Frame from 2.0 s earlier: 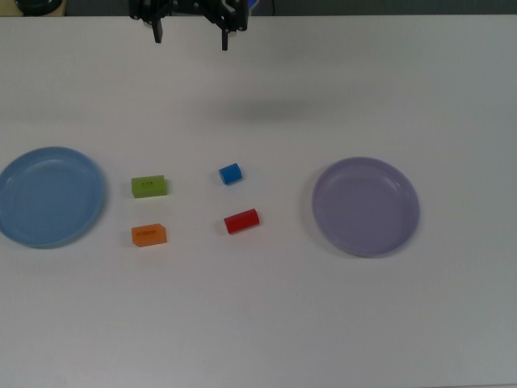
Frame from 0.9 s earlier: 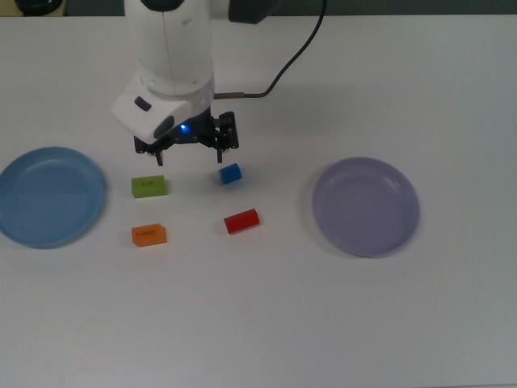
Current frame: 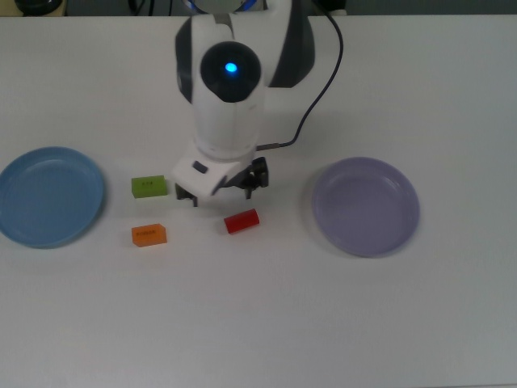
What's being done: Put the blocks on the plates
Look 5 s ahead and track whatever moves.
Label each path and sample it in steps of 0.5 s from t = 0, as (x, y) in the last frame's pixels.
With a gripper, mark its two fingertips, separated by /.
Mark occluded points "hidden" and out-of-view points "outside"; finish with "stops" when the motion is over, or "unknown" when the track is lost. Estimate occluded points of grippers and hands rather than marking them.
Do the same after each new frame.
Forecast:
orange block: (149, 235) (149, 235) (149, 235) (143, 236) (133, 233) (71, 205) (39, 185) (54, 192) stops
gripper: (199, 202)/(247, 195) (133, 201)/(184, 202) (116, 226)/(165, 228) (125, 232)/(162, 234) (129, 239)/(156, 241) (56, 198)/(85, 204) (27, 181)/(53, 188) (27, 182)/(70, 191) (102, 165)/(151, 164) (126, 176)/(170, 173) (126, 184)/(169, 180)

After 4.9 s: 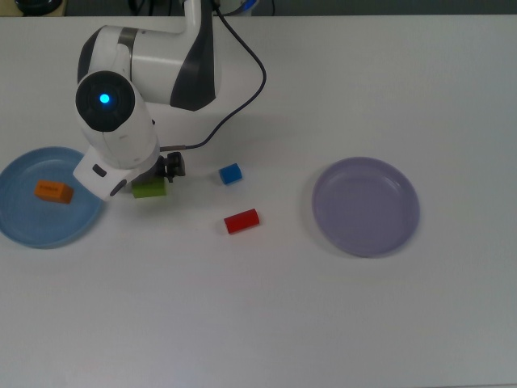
green block: (149, 187) (135, 183) (78, 161) (61, 157) (64, 169) (64, 175) stops
gripper: (125, 183)/(169, 179) (130, 187)/(162, 184) (64, 157)/(99, 157) (49, 156)/(82, 156) (43, 156)/(89, 156) (117, 181)/(165, 175) (203, 220)/(249, 205) (220, 227)/(263, 211) (224, 228)/(257, 217) (236, 214)/(270, 203) (221, 216)/(267, 202)

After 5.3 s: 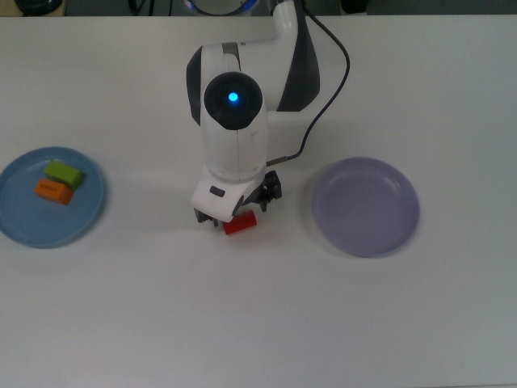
red cylinder block: (239, 222) (255, 216) (312, 199) (358, 189) (350, 196) (350, 195) (349, 195) (349, 195) (349, 195) (349, 195) (346, 191)
small blue block: hidden hidden (230, 174) (230, 174) (230, 174) (230, 174) (230, 174) (230, 174) (248, 175) (303, 181) (363, 191)
gripper: (217, 221)/(262, 207) (225, 229)/(256, 220) (319, 199)/(349, 187) (342, 196)/(370, 185) (333, 195)/(375, 179) (242, 175)/(290, 170) (215, 170)/(258, 159) (209, 173)/(240, 163) (226, 177)/(244, 171) (302, 175)/(320, 168) (352, 192)/(370, 186)

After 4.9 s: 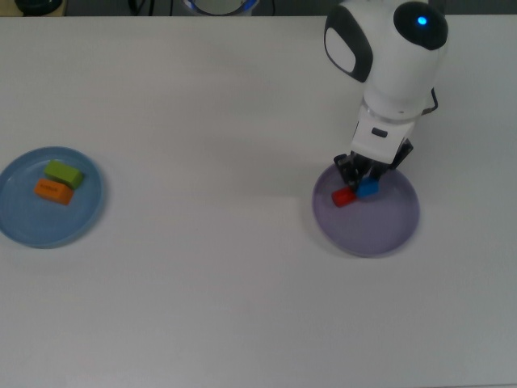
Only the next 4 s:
red cylinder block: (349, 194) (340, 185) stops
small blue block: (367, 188) (356, 205) (355, 213) stops
gripper: (355, 187)/(372, 181) (340, 198)/(378, 188) (270, 141)/(322, 139) (184, 59)/(242, 66) (147, 40)/(205, 46) (138, 38)/(197, 44) (139, 53)/(199, 56) (158, 48)/(219, 59) (150, 41)/(212, 55)

